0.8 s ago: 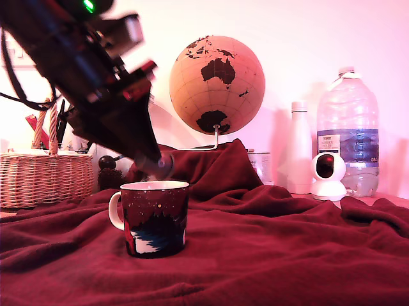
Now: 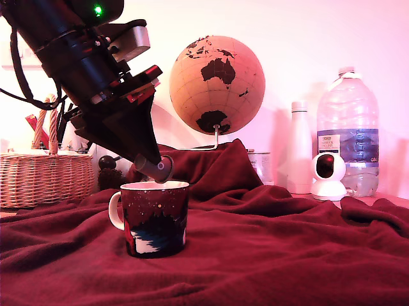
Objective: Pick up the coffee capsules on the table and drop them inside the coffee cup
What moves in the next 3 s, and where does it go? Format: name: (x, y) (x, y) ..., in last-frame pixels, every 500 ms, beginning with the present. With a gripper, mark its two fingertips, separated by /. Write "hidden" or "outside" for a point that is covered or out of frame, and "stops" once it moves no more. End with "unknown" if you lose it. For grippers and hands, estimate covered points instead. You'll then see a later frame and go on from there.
gripper: (146, 165)/(157, 163) (141, 166)/(162, 162) (137, 164)/(171, 158) (149, 160)/(161, 158) (163, 149)/(163, 149) (115, 159)/(115, 159) (55, 155)/(55, 155)

